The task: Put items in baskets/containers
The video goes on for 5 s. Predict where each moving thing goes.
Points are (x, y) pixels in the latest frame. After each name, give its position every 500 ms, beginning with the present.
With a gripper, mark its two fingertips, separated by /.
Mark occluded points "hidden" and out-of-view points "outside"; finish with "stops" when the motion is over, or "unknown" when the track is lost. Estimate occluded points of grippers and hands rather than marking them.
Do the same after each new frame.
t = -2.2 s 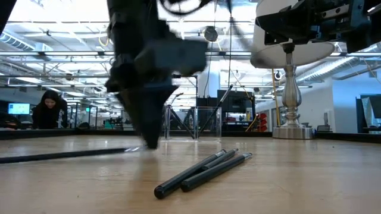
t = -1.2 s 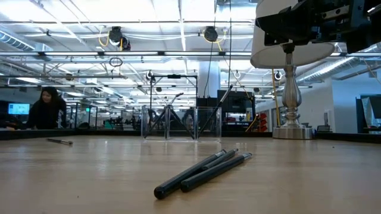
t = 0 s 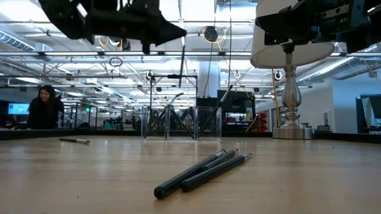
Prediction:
black makeup brush: (182, 61) (183, 81) (184, 101) (181, 116) (176, 119) stops
clear three-compartment organizer: (182, 124) (180, 124) (179, 124) (176, 124) (173, 124) stops
robot's left gripper: (185, 35)/(185, 34) (193, 64)/(193, 64) (194, 81)/(194, 81) (193, 94)/(194, 94) (194, 72)/(198, 69) (175, 54)/(175, 48) (137, 85)/(133, 80) (147, 88)/(145, 85) (148, 88)/(147, 85) (148, 88)/(148, 85) (118, 106)/(113, 103)

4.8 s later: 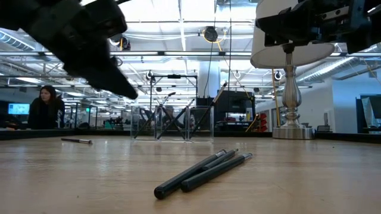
robot's left gripper: (139, 95)/(137, 92) (72, 77)/(54, 69) (8, 78)/outside outside outside outside outside outside outside outside (38, 143)/(38, 143)
robot's right gripper: (256, 23)/(256, 23) (256, 26)/(256, 26) (257, 28)/(257, 28) stops

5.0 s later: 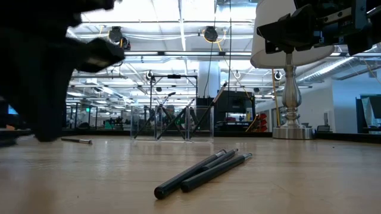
black makeup brush: (7, 142) (76, 105) (102, 90) (127, 76) (152, 62) (143, 75) (143, 77) (151, 85) (152, 102) (152, 112) (151, 114)
robot's left gripper: (38, 143)/(38, 143) (130, 88)/(129, 88) outside outside (159, 34)/(159, 34) (148, 48)/(148, 48) (148, 49)/(148, 49) (160, 57)/(160, 57) (174, 75)/(174, 75) (172, 86)/(172, 86) (170, 84)/(173, 85)

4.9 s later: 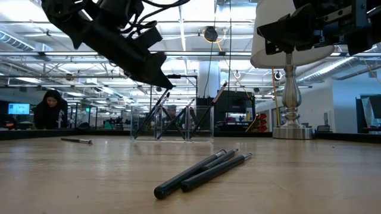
robot's left gripper: (170, 87)/(172, 87) (164, 41)/(168, 39) outside (122, 36)/(122, 36) (131, 12)/(131, 12) (131, 39)/(131, 38) (129, 54)/(129, 54) stops
robot's right gripper: (257, 30)/(257, 30) (257, 30)/(257, 30) (255, 38)/(255, 38) (258, 36)/(258, 36) (272, 23)/(272, 23) (260, 32)/(260, 32) (256, 42)/(256, 42) (249, 61)/(249, 61) (261, 86)/(254, 87) (244, 110)/(229, 108) (238, 152)/(224, 148)

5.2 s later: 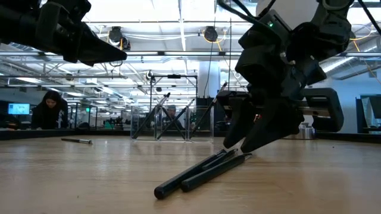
black makeup brush: (176, 119) (176, 119) (176, 119) (176, 119) (176, 119) (176, 119) (176, 119) (176, 119) (176, 119) (171, 119) (166, 119)
black makeup brush: (151, 115) (151, 115) (151, 115) (151, 115) (151, 115) (151, 115) (151, 115) (151, 115) (151, 115) (146, 116) (141, 116)
black makeup brush: (220, 159) (220, 159) (219, 160) (212, 159) (204, 144) (222, 96) (219, 83) (217, 70) (210, 103) (204, 110) (198, 111)
black brush with brown bristles: (190, 173) (190, 173) (189, 173) (173, 169) (132, 154) stops
clear three-compartment organizer: (173, 124) (173, 124) (173, 124) (173, 124) (173, 124) (173, 124) (173, 124) (173, 124) (173, 124) (167, 124) (162, 124)
robot's right gripper: (236, 156)/(222, 151) (241, 166)/(231, 163) (242, 167)/(233, 165) (242, 169)/(240, 169) (248, 154)/(248, 154) (246, 76)/(246, 76) (236, 22)/(236, 22) (231, 46)/(231, 46) (220, 79)/(220, 79) (212, 95)/(212, 95) (217, 85)/(214, 83)

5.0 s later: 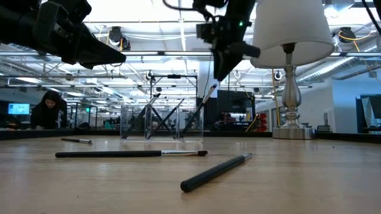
robot's right gripper: (217, 85)/(214, 83) (231, 16)/(231, 17) (245, 28)/(245, 28) (241, 31)/(241, 31) (244, 24)/(244, 24) (241, 31)/(241, 31) (241, 31)/(241, 31) (242, 23)/(242, 23) (232, 3)/(232, 3) (176, 40)/(175, 40) (166, 85)/(161, 87)

